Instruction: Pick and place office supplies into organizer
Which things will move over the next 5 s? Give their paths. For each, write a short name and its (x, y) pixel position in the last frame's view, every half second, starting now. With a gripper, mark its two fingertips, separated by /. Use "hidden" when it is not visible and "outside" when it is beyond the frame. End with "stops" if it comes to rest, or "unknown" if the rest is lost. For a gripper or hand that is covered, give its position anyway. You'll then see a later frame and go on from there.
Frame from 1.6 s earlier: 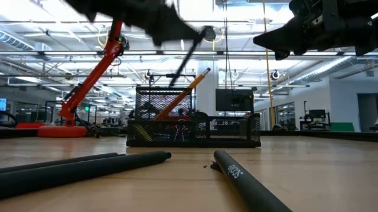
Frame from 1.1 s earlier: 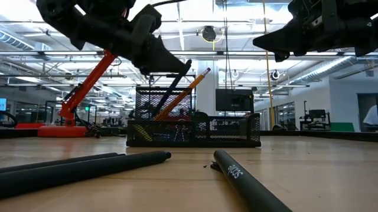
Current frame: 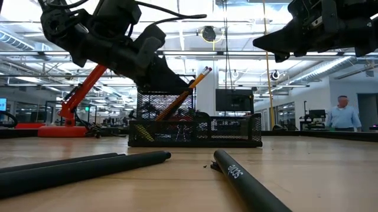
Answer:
black pen: (81, 171) (81, 171) (81, 171) (81, 171) (81, 171) (81, 171) (102, 162) (130, 155) (148, 79) (156, 5) hidden
black pen: (59, 164) (59, 164) (59, 164) (59, 164) (59, 164) (59, 164) (36, 159) (23, 154) stops
black pen with white logo: (249, 184) (249, 184) (249, 184) (249, 184) (249, 184) (249, 184) (252, 184) (262, 184) (268, 184) (265, 184) (261, 184)
robot's left gripper: (190, 92)/(191, 91) (191, 81)/(193, 78) (178, 16)/(179, 11) (182, 67)/(183, 59) (154, 129)/(159, 126) (141, 184)/(142, 201) (155, 189)/(155, 190) (191, 174)/(191, 175) (219, 63)/(219, 62) outside (188, 0)/(188, 0)

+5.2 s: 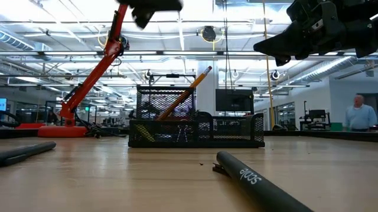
black pen: (25, 153) (25, 153) (25, 153) (23, 153) (24, 153) (27, 154) (83, 106) (152, 35) (175, 18) (174, 45) (174, 65)
robot's left gripper: (182, 7)/(182, 6) (88, 63)/(76, 57) (83, 93)/(32, 95) (34, 149)/outside (50, 155)/outside (15, 179)/outside (90, 139)/(84, 140) outside outside (189, 25)/(190, 23) (187, 63)/(188, 63)

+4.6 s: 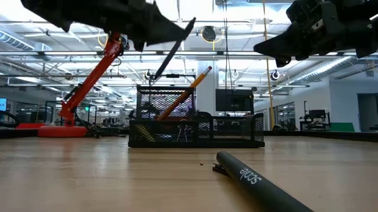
black pen: (174, 51) (174, 68) (174, 86) (171, 98) (170, 103) (168, 106) (167, 109) hidden hidden hidden hidden
black pen with white logo: (261, 184) (261, 184) (261, 184) (261, 184) (261, 184) (261, 184) (261, 184) (266, 186) (275, 188) (283, 191) (286, 179)
robot's left gripper: (188, 35)/(188, 34) (188, 67)/(188, 67) (189, 81)/(189, 80) (186, 89)/(186, 88) (186, 88)/(187, 87) (191, 69)/(194, 66) (207, 41)/(198, 31) (256, 110)/(235, 117) (235, 158)/(207, 170) (216, 188)/(188, 203) (198, 201)/(193, 203)

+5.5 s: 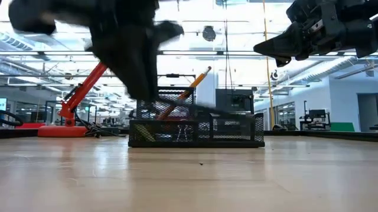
black pen with white logo: (197, 108) (184, 37) (183, 39) (180, 40) (162, 48) (145, 55) (146, 65) (142, 94) (149, 104) stops
robot's left gripper: (149, 104)/(147, 105) (149, 27)/(148, 27) (170, 27)/(168, 29) (170, 26)/(168, 27) (137, 30)/(136, 30) (130, 42)/(129, 42) (142, 48)/(140, 49) (142, 71)/(139, 72) (151, 78)/(148, 79) (157, 75)/(144, 79) (171, 45)/(153, 57)
robot's right gripper: (256, 48)/(256, 48) (256, 47)/(256, 47) (256, 48)/(256, 48) (256, 51)/(256, 51) (256, 52)/(256, 52) (256, 52)/(256, 52) (252, 68)/(252, 68) (248, 66)/(248, 66) stops

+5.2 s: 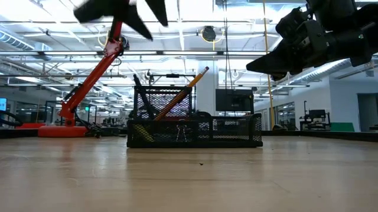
black pen with white logo: (146, 105) (146, 105) (146, 105) (146, 105) (153, 108) (157, 110) stops
robot's left gripper: (166, 27)/(152, 41) (157, 7)/(160, 2) (128, 60)/(136, 53) (138, 84)/(150, 78) (147, 84)/(150, 82) (156, 71)/(156, 70) (153, 55)/(153, 51) (243, 16)/(245, 8) (321, 14)/outside outside (263, 21)/(280, 7)
robot's right gripper: (248, 66)/(248, 66) (249, 65)/(249, 65) (249, 64)/(249, 65) (249, 65)/(249, 65) (250, 65)/(249, 66) (250, 65)/(249, 66) (250, 66)/(249, 66) (258, 58)/(258, 58) (278, 49)/(277, 49) (265, 44)/(265, 44) (269, 34)/(268, 34)

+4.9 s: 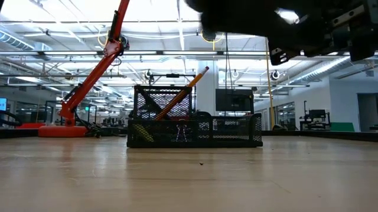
black pen: hidden hidden hidden hidden hidden hidden hidden (345, 51) (270, 11) (243, 7) (226, 6)
robot's left gripper: (300, 25)/outside (168, 19)/(169, 8) (140, 50)/(132, 44) (144, 48)/(136, 42) (143, 47)/(135, 39) (142, 47)/(135, 39) (142, 47)/(135, 39) (146, 43)/(142, 29) outside outside (204, 12)/outside
robot's right gripper: (268, 35)/(268, 36) (265, 20)/(262, 23) outside/(329, 23) outside outside outside outside outside (275, 21)/(273, 19) outside (235, 11)/(233, 8)

